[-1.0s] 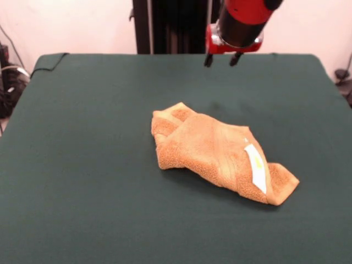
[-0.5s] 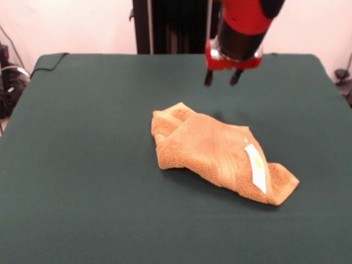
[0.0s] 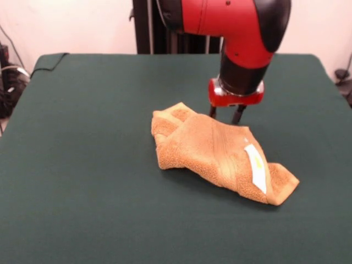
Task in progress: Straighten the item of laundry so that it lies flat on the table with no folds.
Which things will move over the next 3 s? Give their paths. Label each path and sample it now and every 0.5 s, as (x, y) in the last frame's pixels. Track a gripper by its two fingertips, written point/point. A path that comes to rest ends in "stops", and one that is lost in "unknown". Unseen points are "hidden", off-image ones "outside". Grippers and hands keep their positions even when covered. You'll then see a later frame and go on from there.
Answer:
gripper: (236, 124)/(218, 125) (236, 124)/(218, 125) (237, 123)/(219, 124) (243, 112)/(223, 113) (246, 92)/(223, 92) (240, 88)/(216, 88) (232, 95)/(210, 94)

